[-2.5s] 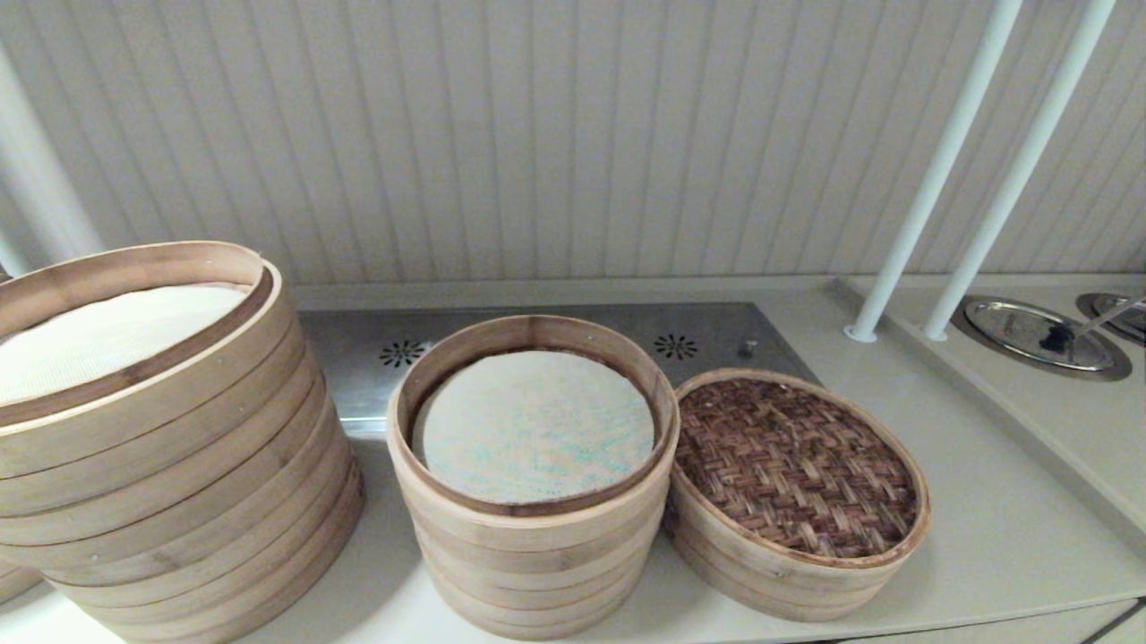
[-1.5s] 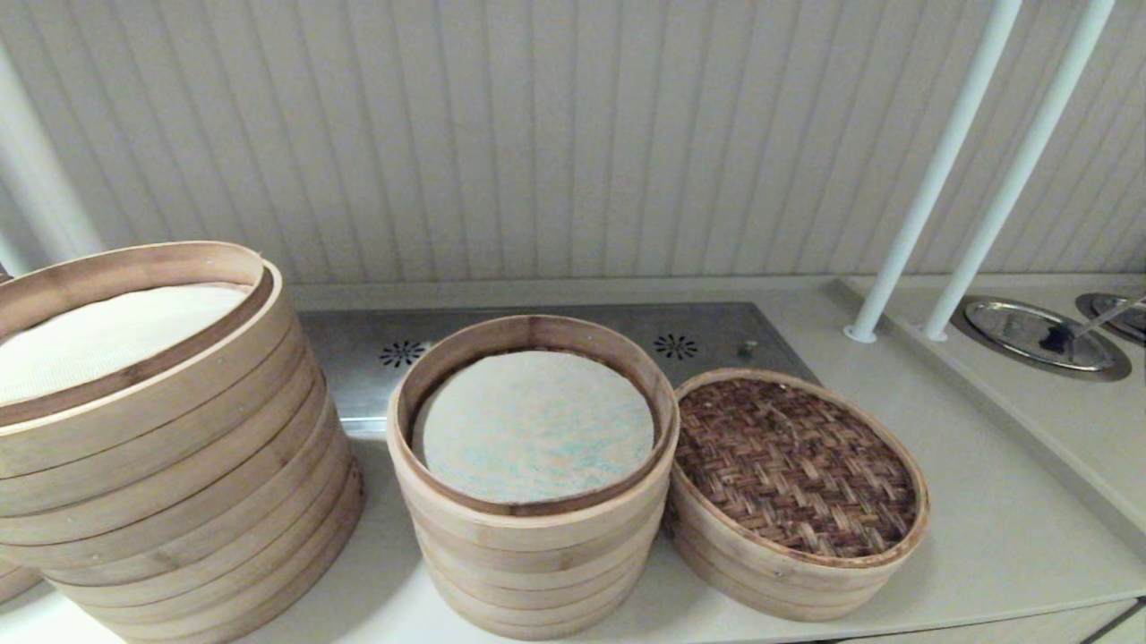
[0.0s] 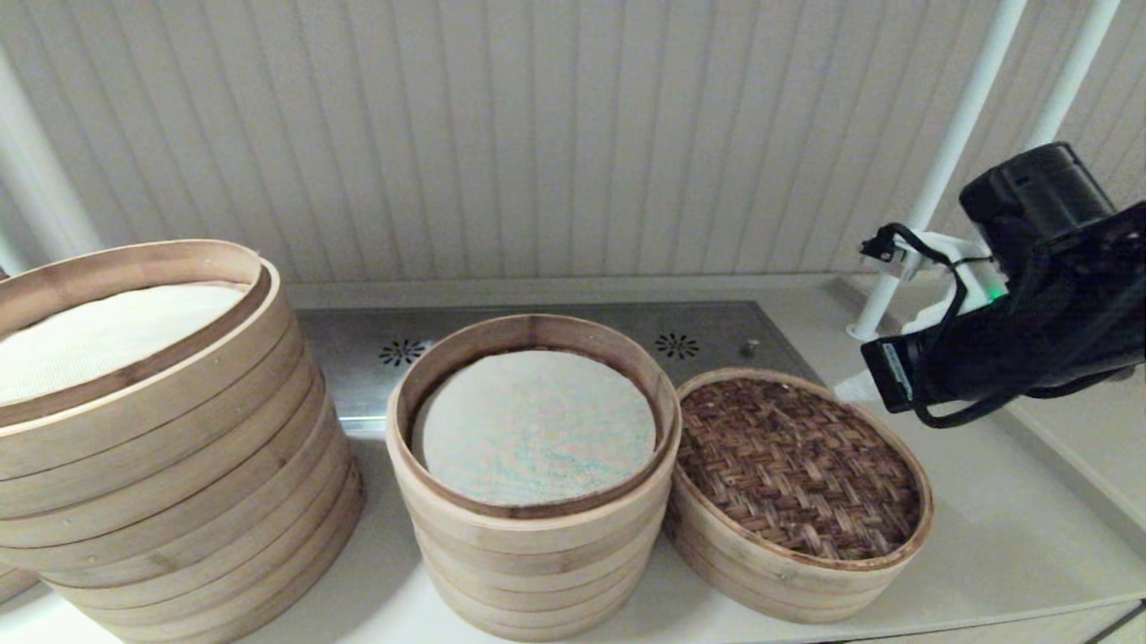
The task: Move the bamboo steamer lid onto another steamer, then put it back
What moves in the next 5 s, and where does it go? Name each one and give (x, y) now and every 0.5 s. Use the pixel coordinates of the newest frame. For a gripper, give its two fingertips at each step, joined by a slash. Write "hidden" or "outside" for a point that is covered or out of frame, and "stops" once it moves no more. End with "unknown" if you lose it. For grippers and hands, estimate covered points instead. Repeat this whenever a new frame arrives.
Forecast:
robot's right gripper: (839, 397)/(842, 396) (789, 430)/(836, 422) (767, 450)/(832, 437) (755, 452)/(827, 435) (735, 442)/(808, 421) (750, 438)/(796, 425) (775, 431)/(778, 430) (778, 422)/(781, 421) (784, 409)/(788, 408) (791, 401)/(794, 400) (790, 400)/(793, 399)

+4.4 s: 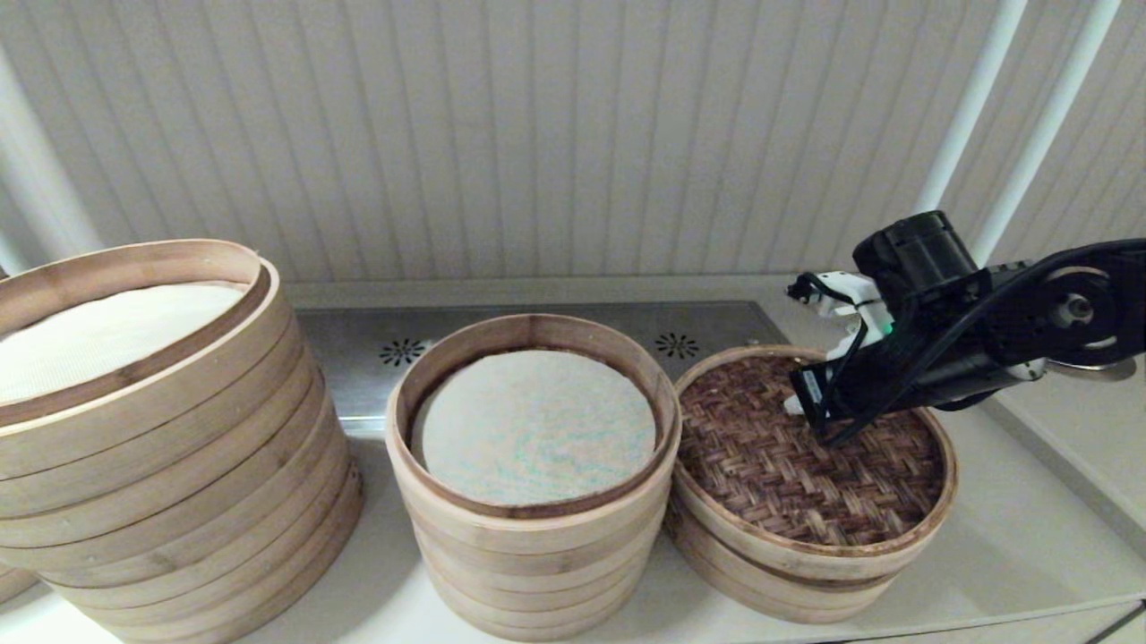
woven bamboo steamer lid: (815, 462) (815, 462) (814, 462) (812, 464) (813, 462) (817, 456) (816, 454) (814, 453) (816, 445) (818, 437) (815, 433)
robot's right gripper: (790, 403)/(793, 402) (790, 399)/(794, 398) (778, 410)/(781, 409) (773, 412)/(776, 412) (776, 404)/(779, 403) (771, 399)/(773, 399) (761, 410)/(764, 409) (757, 401)/(759, 401) (759, 383)/(761, 383) (761, 380)/(764, 380) (767, 371)/(770, 372)

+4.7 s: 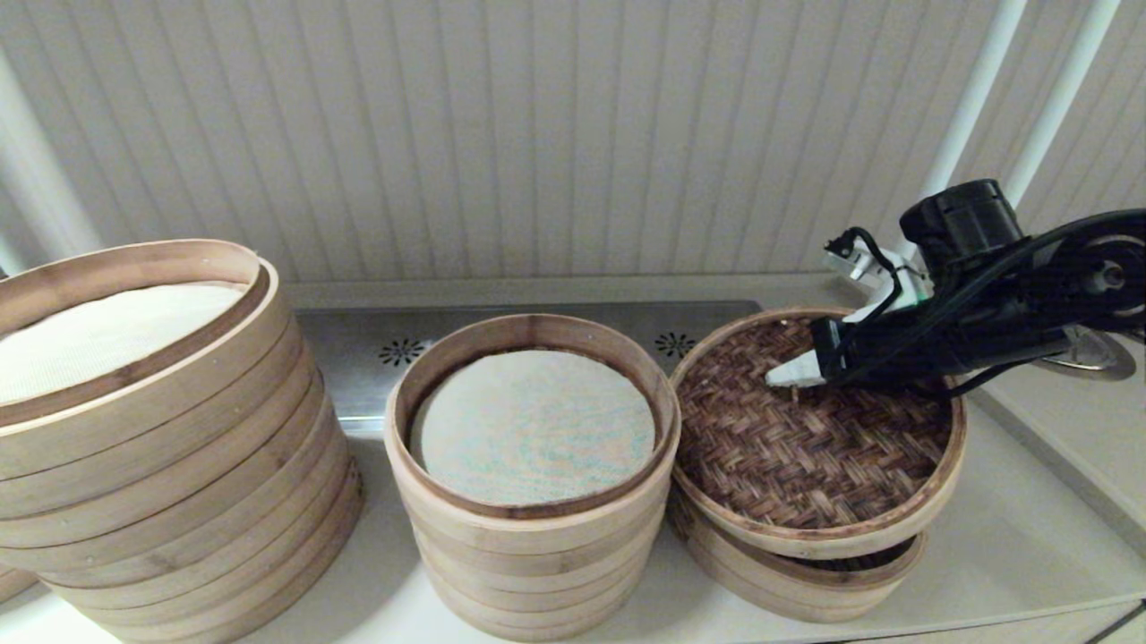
woven bamboo steamer lid: (818, 435) (814, 432) (808, 429) (803, 426) (820, 407) (845, 374) (851, 342) (820, 330) (747, 341) (674, 351) (611, 376)
robot's right gripper: (763, 377)/(765, 378) (771, 374)/(773, 374) (779, 369)/(781, 369) (780, 368)/(783, 368) (798, 349)/(801, 349) (831, 315)/(834, 315) (830, 277)/(834, 277) (827, 233)/(830, 233) (732, 231)/(735, 232) (651, 254)/(654, 254) (588, 287)/(591, 287)

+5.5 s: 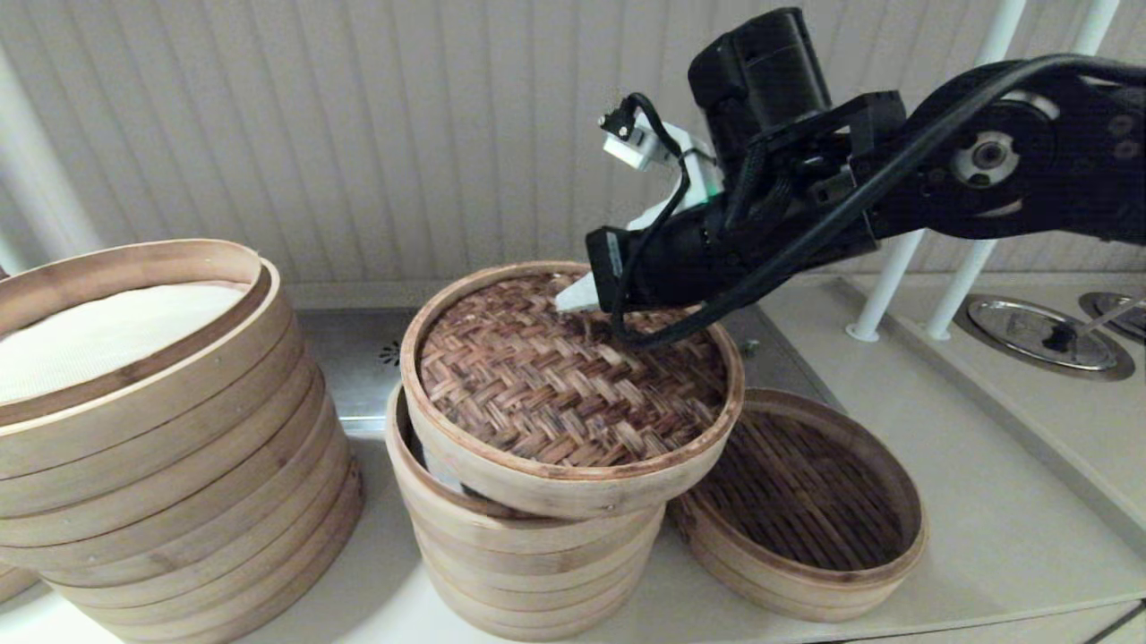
woven bamboo steamer lid: (573, 390) (548, 395) (521, 399) (529, 404) stops
robot's right gripper: (554, 303)/(557, 303) (529, 314)/(532, 314) (510, 319)/(513, 318) (509, 326)/(512, 325) (508, 332)/(514, 331) (494, 315)/(546, 305) (655, 231)/(709, 232) (1000, 295)/(1004, 295) outside outside outside

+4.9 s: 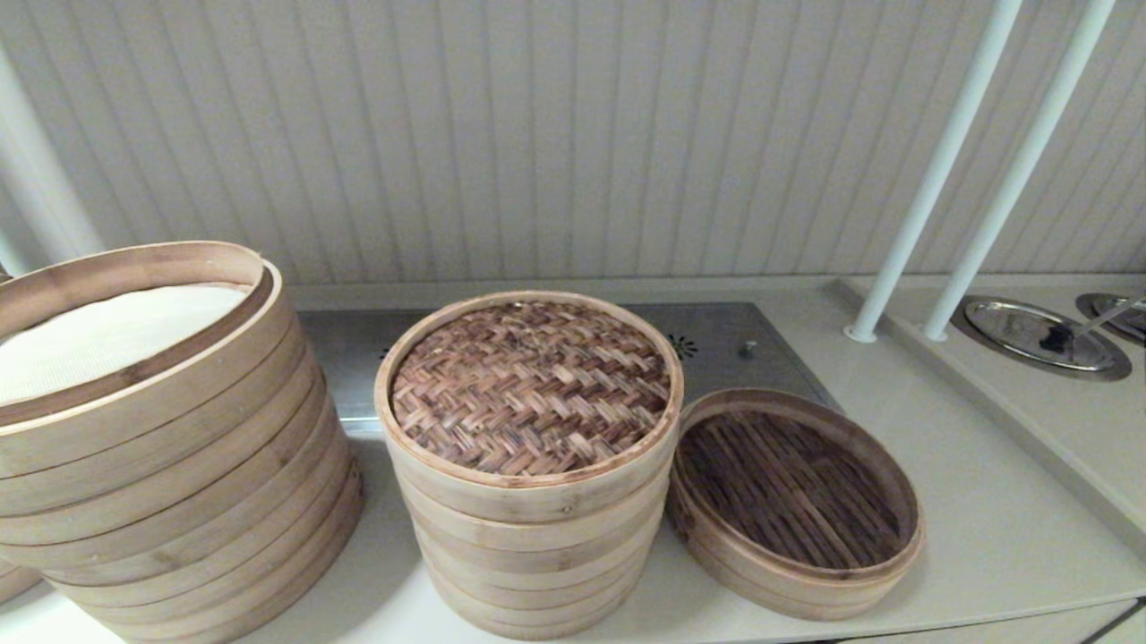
robot's right gripper: outside outside outside outside outside outside outside (1034, 306)/(1037, 306) (849, 255)/(853, 254) (655, 255)/(693, 247) (536, 310)/(602, 286)

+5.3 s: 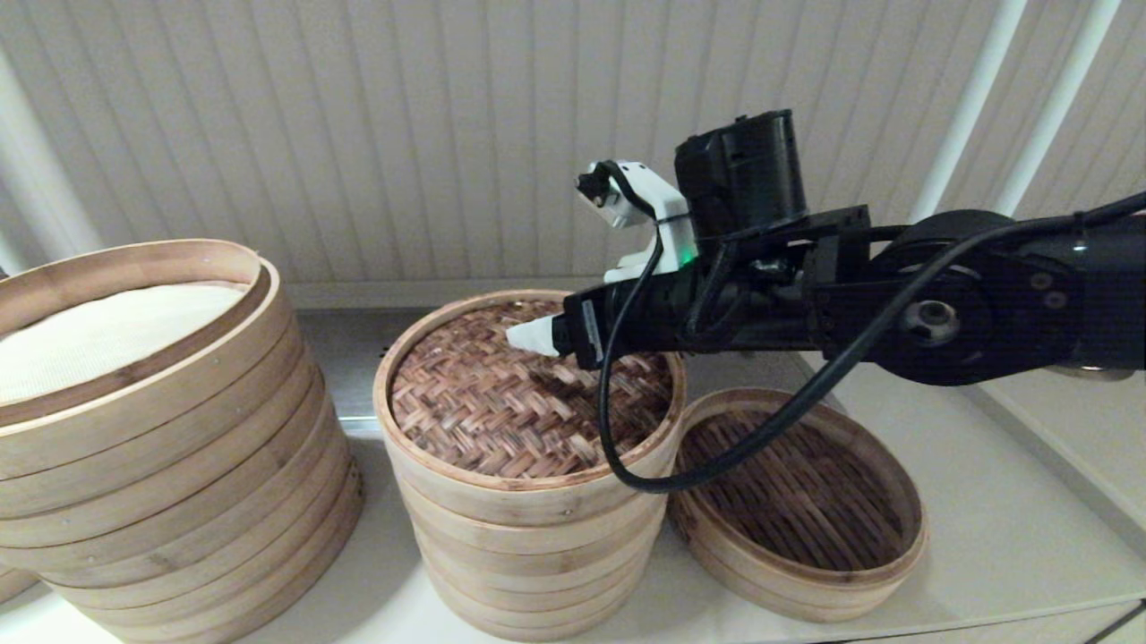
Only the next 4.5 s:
woven bamboo steamer lid: (530, 408) (530, 408) (530, 408) (530, 408) (531, 401) (533, 392) (550, 375) (575, 355) (704, 356) (827, 361)
robot's right gripper: (505, 336)/(577, 306) (495, 356)/(572, 320) (506, 351)/(551, 329) (518, 347)/(521, 345) (521, 334)/(524, 332) (523, 322)/(526, 321) (517, 302)/(520, 301) (549, 283)/(552, 282) (666, 256)/(668, 255) (819, 296)/(822, 295)

